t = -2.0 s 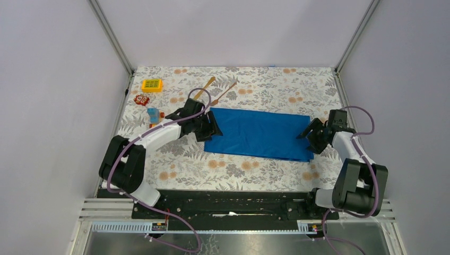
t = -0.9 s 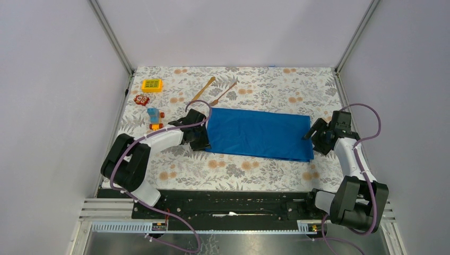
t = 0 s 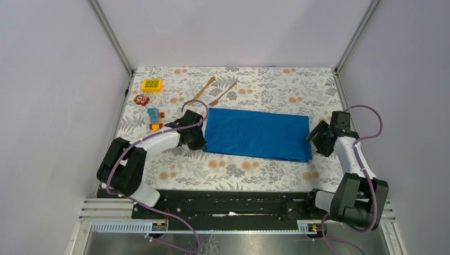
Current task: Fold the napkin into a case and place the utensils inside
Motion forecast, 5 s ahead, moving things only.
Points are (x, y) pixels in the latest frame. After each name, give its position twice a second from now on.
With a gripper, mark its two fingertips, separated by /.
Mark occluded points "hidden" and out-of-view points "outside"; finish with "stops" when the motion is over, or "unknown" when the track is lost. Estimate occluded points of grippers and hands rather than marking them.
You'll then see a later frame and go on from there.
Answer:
robot's left gripper: (205, 147)/(205, 147) (203, 149)/(203, 149) (203, 148)/(203, 148) (204, 148)/(204, 148) (202, 148)/(202, 148) (200, 149)/(200, 149) (194, 141)/(206, 136) (226, 115)/(235, 110) (215, 111)/(223, 105) (216, 110)/(227, 102) (199, 131)/(213, 127)
robot's right gripper: (306, 141)/(316, 150) (306, 153)/(313, 160) (305, 153)/(309, 157) (304, 157)/(308, 160) (308, 154)/(308, 154) (304, 158)/(304, 158) (298, 133)/(309, 144) (279, 112)/(288, 123) (288, 108)/(295, 119) (289, 109)/(304, 119) (295, 130)/(311, 138)

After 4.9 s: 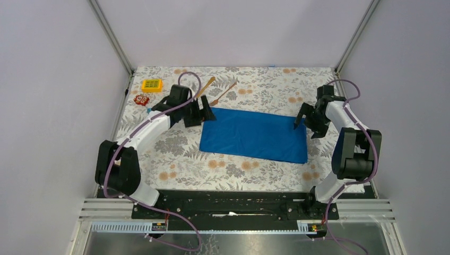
blue napkin: (254, 135) (254, 135) (254, 137) (252, 139) (252, 139) (252, 139) (251, 139) (253, 139) (256, 140) (235, 144) (224, 148)
robot's left gripper: (201, 124)/(215, 119) (197, 148)/(205, 146) (203, 156)/(205, 155) (203, 158)/(203, 157) (204, 158)/(204, 158) (203, 158)/(203, 158) (203, 160)/(203, 160) (207, 160)/(207, 160) (211, 164)/(213, 164) (196, 160)/(204, 155) (191, 153)/(194, 150)
robot's right gripper: (295, 129)/(311, 137) (295, 130)/(312, 138) (297, 134)/(313, 140) (293, 135)/(304, 138) (289, 137)/(304, 139) (291, 139)/(303, 141) (294, 140)/(297, 140) (301, 135)/(301, 135) (300, 128)/(300, 128) (247, 131)/(247, 131) (216, 142)/(216, 142)

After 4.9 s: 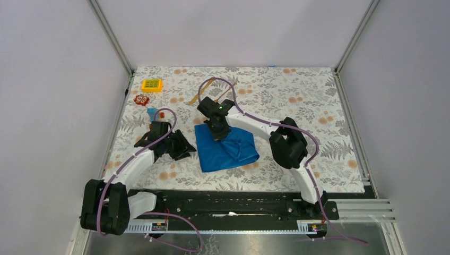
blue napkin: (225, 147) (222, 149) (221, 149) stops
robot's left gripper: (190, 154)/(195, 150) (193, 157)/(198, 152) (199, 153)/(199, 153) (198, 153)/(198, 153) (187, 158)/(192, 154) (193, 139)/(204, 132) (189, 137)/(203, 130) (173, 131)/(187, 123) (187, 149)/(201, 144) (194, 161)/(202, 158) (193, 162)/(202, 159)
robot's right gripper: (220, 140)/(220, 140) (212, 144)/(212, 144) (207, 145)/(207, 145) (201, 147)/(201, 147) (199, 142)/(208, 140) (215, 143)/(226, 144) (208, 152)/(217, 155) (187, 159)/(197, 159) (220, 165)/(230, 166) (227, 154)/(238, 156) (234, 163)/(246, 164)

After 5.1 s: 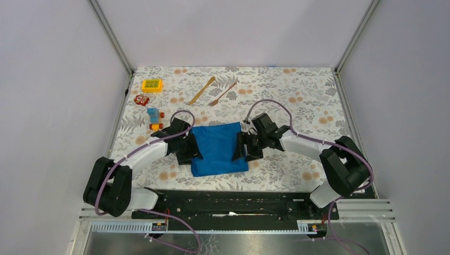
blue napkin: (218, 149) (219, 149) (239, 147) (240, 148) (241, 148) (240, 147) (238, 144) stops
robot's left gripper: (192, 163)/(202, 158) (192, 160)/(198, 157) (218, 166)/(222, 164) (235, 179)/(249, 178) (199, 144)/(214, 139) (205, 149)/(214, 146) (206, 151)/(212, 149) (207, 156)/(209, 155) (206, 159)/(208, 159) (206, 151)/(212, 149) (207, 157)/(208, 156)
robot's right gripper: (233, 160)/(244, 160) (234, 160)/(244, 161) (248, 145)/(260, 147) (261, 136)/(277, 137) (273, 148)/(289, 155) (267, 144)/(274, 148) (265, 133)/(275, 138) (257, 163)/(264, 166) (255, 165)/(260, 167) stops

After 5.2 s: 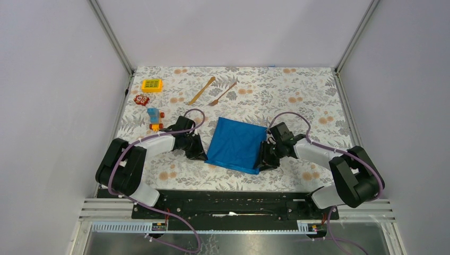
robot's left gripper: (207, 159)/(207, 159) (207, 159)/(208, 159) (207, 160)/(208, 159) (203, 163)/(208, 161) (201, 155)/(209, 151) (213, 151)/(215, 150) (208, 165)/(210, 164) (208, 165)/(211, 164) (205, 160)/(212, 156) (198, 167)/(205, 164) (203, 167)/(205, 165)
robot's right gripper: (254, 168)/(259, 170) (255, 169)/(258, 170) (257, 170)/(258, 170) (257, 163)/(264, 164) (245, 158)/(256, 160) (248, 164)/(252, 165) (247, 169)/(250, 170) (249, 163)/(258, 165) (233, 139)/(243, 140) (211, 133)/(215, 134) (207, 132)/(209, 133)

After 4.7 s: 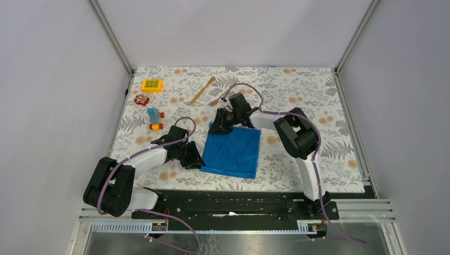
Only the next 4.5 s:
blue napkin: (231, 151) (232, 150) (234, 148) (238, 149) stops
robot's left gripper: (201, 167)/(205, 165) (204, 166)/(205, 165) (208, 166)/(209, 165) (216, 173)/(218, 171) (211, 176)/(218, 173) (222, 170)/(226, 168) (220, 175)/(224, 173) stops
robot's right gripper: (209, 133)/(211, 134) (207, 131)/(209, 132) (207, 120)/(214, 122) (250, 131)/(259, 133) (266, 156)/(275, 160) (262, 158)/(270, 163) (263, 162)/(270, 166) stops

